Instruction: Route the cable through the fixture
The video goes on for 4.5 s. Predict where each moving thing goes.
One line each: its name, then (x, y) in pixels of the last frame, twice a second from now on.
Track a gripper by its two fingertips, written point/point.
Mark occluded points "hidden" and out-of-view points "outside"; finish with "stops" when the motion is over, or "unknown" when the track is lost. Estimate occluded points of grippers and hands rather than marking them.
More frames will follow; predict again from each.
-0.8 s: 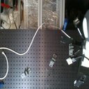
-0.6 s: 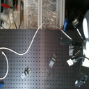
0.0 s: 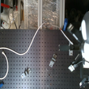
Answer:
robot's right gripper: (76, 47)/(75, 46) (70, 47)/(70, 46) (69, 49)/(68, 48) (67, 47)/(67, 46) (67, 49)/(67, 48) (66, 49)/(66, 48) (65, 49)/(66, 48) (65, 50)/(65, 49) (65, 50)/(65, 49) (65, 49)/(65, 48)

